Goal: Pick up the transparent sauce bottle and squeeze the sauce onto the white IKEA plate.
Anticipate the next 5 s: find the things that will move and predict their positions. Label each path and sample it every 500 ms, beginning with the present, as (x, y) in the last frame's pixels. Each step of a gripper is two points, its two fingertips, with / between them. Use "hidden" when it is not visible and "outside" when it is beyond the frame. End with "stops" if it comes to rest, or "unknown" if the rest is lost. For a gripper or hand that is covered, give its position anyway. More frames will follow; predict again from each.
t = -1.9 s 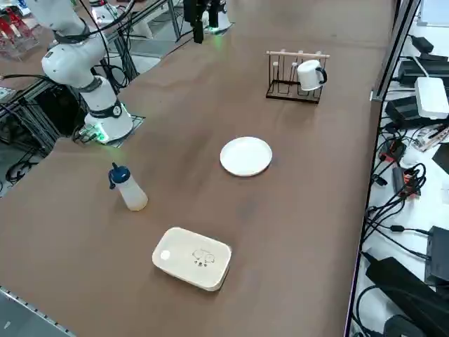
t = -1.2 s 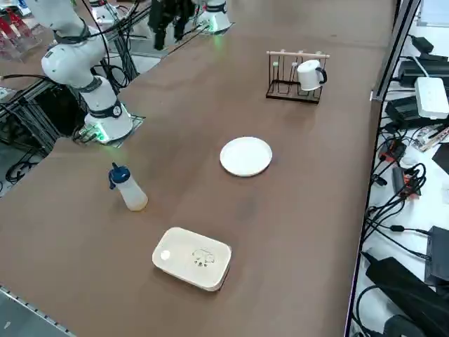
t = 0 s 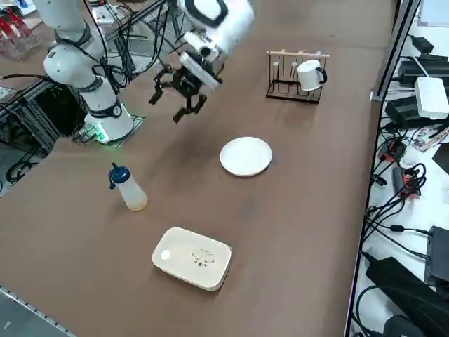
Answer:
transparent sauce bottle with blue cap: (129, 188) (129, 188) (129, 188) (129, 188) (129, 188) (129, 188) (128, 188) (146, 176) (164, 165) (186, 150) (211, 132)
gripper: (150, 104)/(174, 122) (143, 130)/(162, 150) (133, 154)/(146, 172) (125, 166)/(137, 184) (124, 172)/(135, 190) (118, 178)/(129, 196) (116, 184)/(124, 196) (121, 184)/(126, 193) (148, 170)/(155, 178) (176, 152)/(185, 160) (205, 135)/(216, 143)

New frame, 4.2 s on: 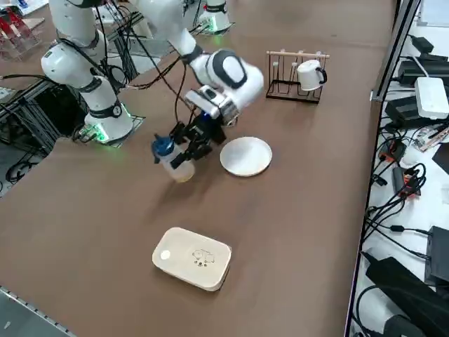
transparent sauce bottle with blue cap: (173, 159) (199, 141) (224, 123) (239, 111) (243, 107) (248, 102) (249, 101) (245, 103) (242, 105) (253, 105) (259, 109)
gripper: (163, 159)/(170, 166) (190, 145)/(200, 152) (217, 129)/(227, 135) (228, 114)/(238, 119) (231, 106)/(241, 110) (239, 103)/(249, 104) (241, 105)/(251, 105) (235, 111)/(245, 112) (235, 109)/(245, 110) (251, 106)/(262, 107) (254, 115)/(265, 116)

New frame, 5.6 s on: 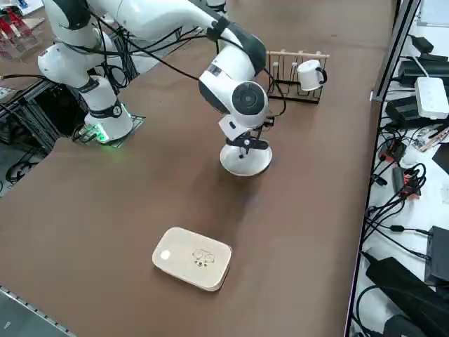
transparent sauce bottle with blue cap: (250, 122) (244, 120) (238, 117) (244, 109) (249, 108) (250, 113) (252, 119) (239, 112) (226, 106) (207, 111) (181, 128)
gripper: (246, 124)/(257, 125) (240, 122)/(251, 124) (234, 117)/(245, 119) (245, 107)/(255, 109) (254, 114)/(264, 116) (252, 125)/(263, 127) (247, 123)/(257, 126) (233, 116)/(243, 121) (217, 108)/(227, 113) (200, 104)/(210, 111) (179, 112)/(187, 120)

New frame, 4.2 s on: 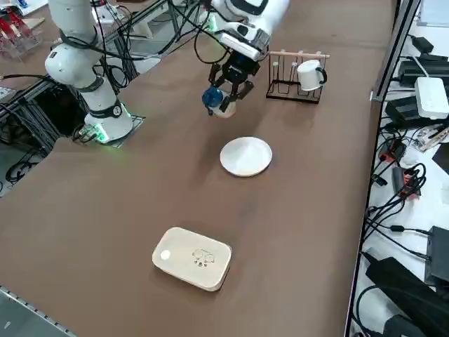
transparent sauce bottle with blue cap: (220, 103) (194, 119) (169, 136) (143, 153) (129, 174) (121, 187) (119, 192) (116, 197) (124, 190) stops
gripper: (209, 105)/(219, 111) (191, 106)/(200, 113) (165, 124)/(172, 131) (133, 150)/(139, 157) (119, 172)/(125, 180) (110, 188)/(115, 197) (107, 194)/(113, 202) (104, 193)/(114, 206) (123, 177)/(137, 194) (161, 143)/(174, 160) (193, 113)/(208, 131)

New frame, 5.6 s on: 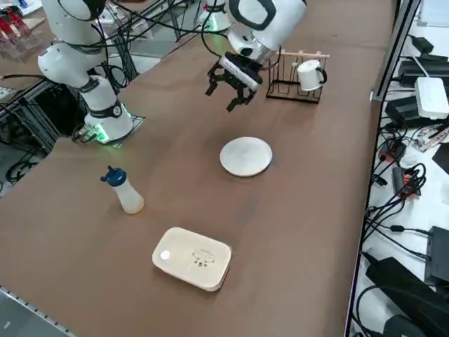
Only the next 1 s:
gripper: (207, 94)/(229, 110) (215, 95)/(240, 99) (216, 83)/(240, 73)

